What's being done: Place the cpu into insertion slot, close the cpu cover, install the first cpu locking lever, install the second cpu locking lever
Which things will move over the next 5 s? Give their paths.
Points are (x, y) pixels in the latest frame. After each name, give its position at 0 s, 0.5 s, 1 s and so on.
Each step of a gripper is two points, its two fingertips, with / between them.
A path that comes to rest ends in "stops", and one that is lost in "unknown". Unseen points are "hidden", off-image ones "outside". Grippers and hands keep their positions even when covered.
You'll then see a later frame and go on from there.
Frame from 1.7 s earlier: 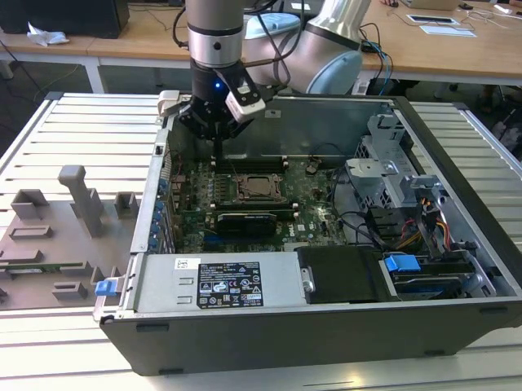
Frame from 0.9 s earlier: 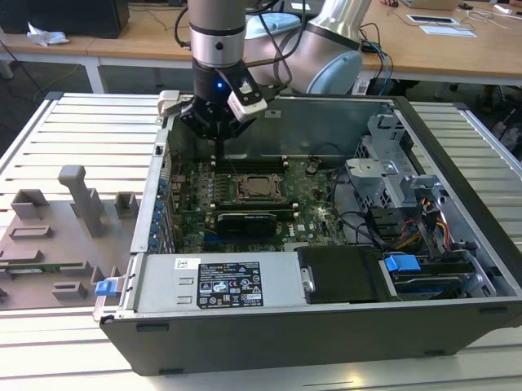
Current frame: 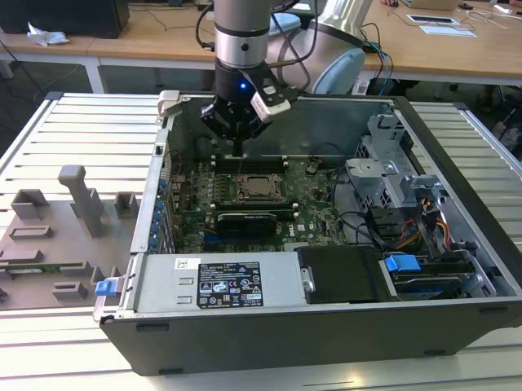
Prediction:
metal cpu locking lever: (241, 165) (249, 167) (254, 168) stops
gripper: (238, 155)/(238, 155) (247, 155)/(247, 155) (255, 155)/(254, 155) (262, 155)/(261, 156) (261, 158)/(261, 158) (260, 160)/(260, 160) (254, 160)/(254, 160) (252, 163)/(252, 163) (251, 166)/(251, 166) (252, 166)/(252, 166) (257, 168)/(257, 168)

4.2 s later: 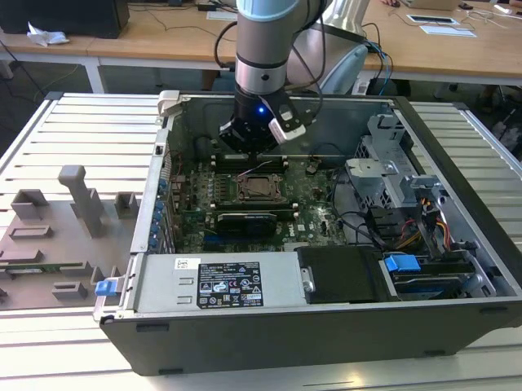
gripper: (251, 166)/(251, 166) (254, 167)/(254, 167) (259, 169)/(259, 169) (262, 171)/(262, 171) (263, 171)/(263, 171) (263, 173)/(263, 173) (265, 173)/(264, 173) (265, 171)/(265, 171) (265, 170)/(265, 170) (265, 175)/(265, 175) (265, 180)/(265, 180)

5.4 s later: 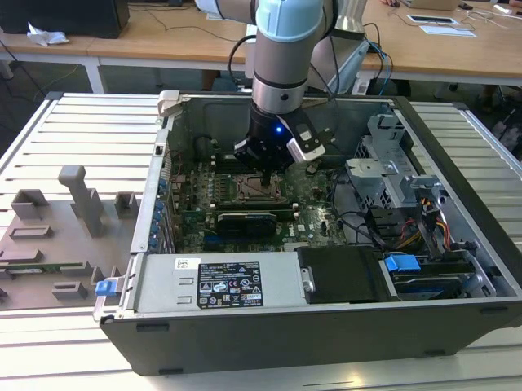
gripper: (265, 183)/(265, 183) (266, 185)/(265, 185) (266, 181)/(266, 181) (267, 174)/(266, 174) (267, 171)/(267, 171) (267, 169)/(267, 169) (268, 167)/(267, 167) (268, 163)/(268, 163) (269, 158)/(268, 158) (269, 152)/(269, 152) (269, 151)/(269, 151)

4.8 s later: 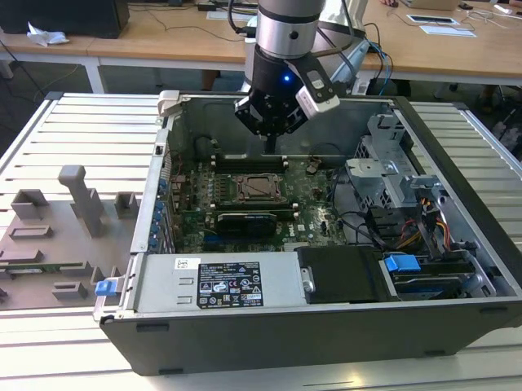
gripper: (269, 151)/(269, 151) (269, 151)/(269, 151) (269, 151)/(269, 151) (270, 153)/(269, 153) (270, 158)/(270, 158) (270, 163)/(270, 163) (270, 167)/(269, 167) (269, 170)/(269, 170) (269, 174)/(269, 174) (269, 177)/(268, 177) (268, 181)/(268, 181)

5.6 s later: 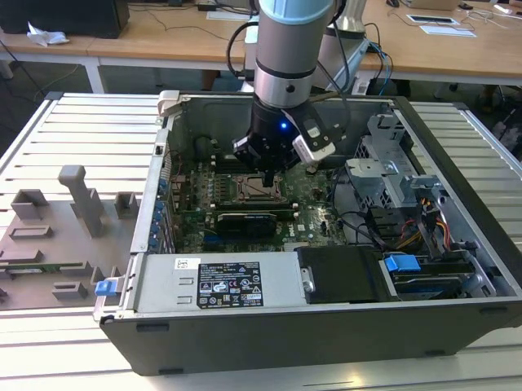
metal cpu locking lever: (258, 190) (258, 190) (257, 191) (257, 191) (257, 192) (256, 194) (255, 197) stops
gripper: (268, 184)/(268, 184) (268, 187)/(267, 187) (267, 191)/(267, 191) (265, 191)/(264, 191) (256, 193)/(255, 193) (251, 198)/(250, 198) (245, 199)/(244, 199) (239, 200)/(239, 200) (236, 201)/(235, 201) stops

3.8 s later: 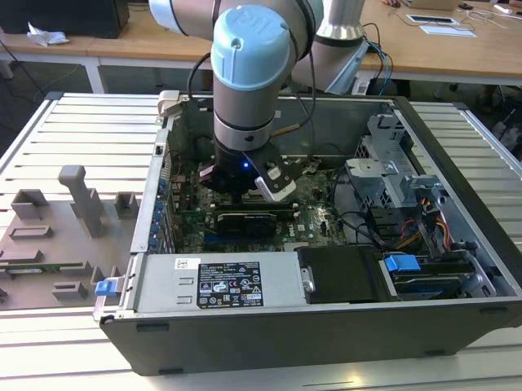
gripper: (237, 200)/(236, 200) (235, 201)/(235, 201) (235, 200)/(234, 200) (235, 200)/(234, 200) (237, 195)/(236, 195) (242, 191)/(242, 191) (249, 188)/(249, 188) (255, 183)/(255, 183) (258, 179)/(258, 179) (260, 175)/(259, 175) (261, 175)/(261, 175)

